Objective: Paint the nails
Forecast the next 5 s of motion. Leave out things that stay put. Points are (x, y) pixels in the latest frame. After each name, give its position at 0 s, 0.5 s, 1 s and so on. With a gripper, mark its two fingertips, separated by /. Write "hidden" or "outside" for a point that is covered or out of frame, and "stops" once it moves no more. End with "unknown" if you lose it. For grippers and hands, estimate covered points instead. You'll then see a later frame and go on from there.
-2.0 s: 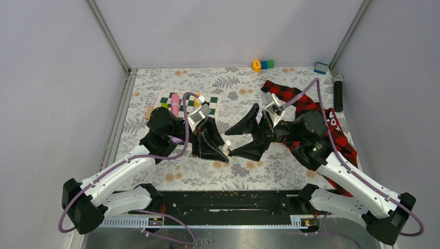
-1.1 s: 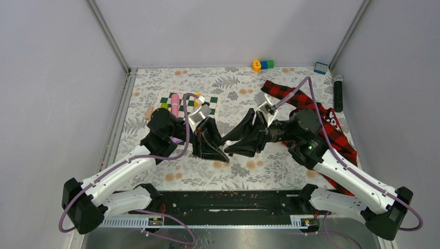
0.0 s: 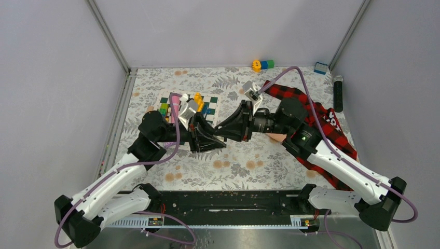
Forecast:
small nail polish bottle with white cap: (220, 138) hidden hidden hidden hidden (223, 131) (224, 146) (223, 148) (223, 148) (223, 147) hidden
robot's left gripper: (227, 140)/(227, 143) (212, 124)/(215, 127) (203, 124)/(207, 125) (207, 122)/(210, 124) (216, 123)/(219, 126) (234, 140)/(233, 144) (231, 155)/(229, 159) (231, 157)/(228, 161) (231, 157)/(229, 161) (231, 156)/(229, 160) (228, 144)/(228, 148)
robot's right gripper: (214, 132)/(214, 129) (203, 118)/(204, 116) (198, 116)/(201, 116) (199, 116)/(208, 114) (222, 117)/(237, 111) (233, 141)/(238, 121) (230, 147)/(229, 127) (225, 151)/(221, 134) (223, 152)/(219, 139) (218, 148)/(217, 145) (215, 138)/(215, 135)

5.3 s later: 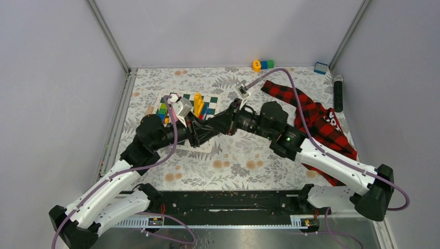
small nail polish bottle with white cap: hidden hidden hidden (220, 131) (225, 139) (224, 141) (223, 142) (221, 143) (219, 142) (215, 136) hidden
robot's left gripper: (218, 127)/(220, 130) (211, 126)/(214, 129) (217, 126)/(219, 129) (226, 136)/(226, 140) (231, 146)/(230, 150) (231, 149)/(230, 153) (229, 149)/(228, 154) (228, 149)/(227, 154) (228, 150)/(226, 154) (224, 142)/(224, 147) (208, 126)/(211, 129)
robot's right gripper: (205, 122)/(207, 120) (203, 121)/(206, 120) (212, 118)/(229, 109) (232, 119)/(246, 104) (231, 139)/(232, 117) (230, 144)/(225, 124) (224, 147)/(219, 132) (220, 148)/(217, 139) (217, 145)/(216, 141) (213, 139)/(213, 136) (199, 123)/(200, 122)

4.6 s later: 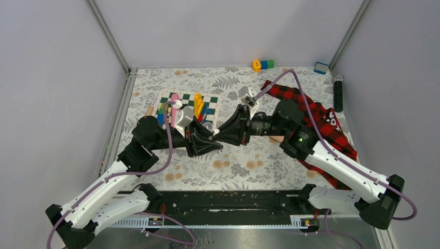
small nail polish bottle with white cap: (214, 135) hidden hidden hidden (206, 118) (220, 139) (222, 146) (222, 148) (222, 148) stops
robot's left gripper: (223, 140)/(223, 145) (206, 126)/(209, 128) (199, 126)/(203, 128) (205, 122)/(209, 125) (211, 121)/(214, 124) (230, 146)/(229, 150) (230, 155)/(228, 160) stops
robot's right gripper: (212, 138)/(212, 134) (197, 123)/(199, 122) (193, 122)/(196, 121) (193, 117)/(205, 113) (220, 113)/(233, 105) (226, 143)/(228, 124) (223, 152)/(219, 134) (223, 152)/(218, 141) (220, 150)/(217, 142) (219, 149)/(217, 143) (217, 147)/(216, 143)

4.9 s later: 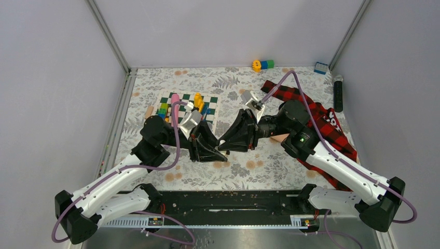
small nail polish bottle with white cap: (221, 147) (216, 139) hidden hidden hidden (214, 125) (221, 133) (223, 141) (222, 144) (223, 146) (221, 141)
robot's left gripper: (229, 153)/(228, 158) (225, 145)/(224, 149) (214, 131)/(216, 134) (202, 131)/(205, 133) (205, 132)/(208, 134) (215, 125)/(218, 128) (229, 139)/(230, 142) (233, 150)/(232, 154) (232, 152)/(231, 156) (231, 152)/(230, 156) (229, 145)/(229, 149)
robot's right gripper: (218, 148)/(216, 143) (212, 141)/(212, 137) (198, 129)/(199, 126) (193, 128)/(196, 127) (197, 127)/(201, 126) (213, 121)/(227, 113) (224, 135)/(234, 120) (222, 148)/(222, 134) (219, 148)/(218, 138) (217, 144)/(217, 141) (215, 139)/(215, 136)

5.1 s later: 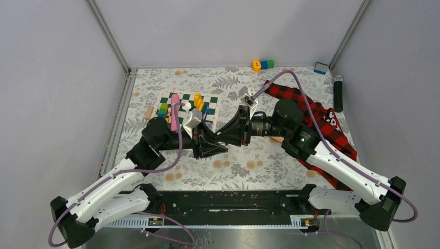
small nail polish bottle with white cap: (221, 140) hidden hidden hidden (218, 129) (220, 137) (222, 143) (222, 143) (220, 143) (219, 141) hidden
robot's left gripper: (228, 143)/(228, 147) (218, 134)/(220, 137) (207, 128)/(211, 130) (207, 127)/(211, 129) (216, 127)/(219, 130) (228, 143)/(228, 148) (229, 149)/(229, 154) (230, 149)/(229, 154) (229, 148)/(228, 153) (227, 145)/(227, 149) (218, 132)/(220, 135)
robot's right gripper: (215, 137)/(215, 134) (208, 130)/(209, 128) (201, 122)/(204, 122) (202, 124)/(208, 122) (224, 113)/(238, 106) (228, 140)/(233, 123) (223, 143)/(221, 128) (221, 145)/(218, 133) (219, 145)/(217, 139) (216, 142)/(216, 138) (209, 130)/(210, 127)

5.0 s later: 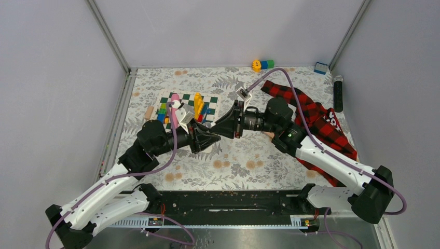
small nail polish bottle with white cap: hidden hidden hidden hidden hidden (221, 148) (219, 149) (217, 145) (216, 138) hidden hidden
robot's left gripper: (218, 132)/(220, 136) (208, 126)/(211, 128) (204, 126)/(208, 128) (214, 126)/(217, 129) (229, 143)/(229, 147) (228, 154)/(226, 158) (228, 155)/(226, 159) (226, 150)/(225, 154) (217, 132)/(219, 135) (199, 126)/(202, 127) (195, 124)/(199, 125)
robot's right gripper: (209, 130)/(210, 128) (201, 123)/(203, 122) (201, 122)/(204, 122) (211, 115)/(221, 112) (237, 130)/(244, 113) (223, 154)/(217, 135) (218, 154)/(215, 144) (214, 143)/(214, 141) (205, 127)/(206, 126) (194, 120)/(196, 119) (192, 118)/(195, 118)

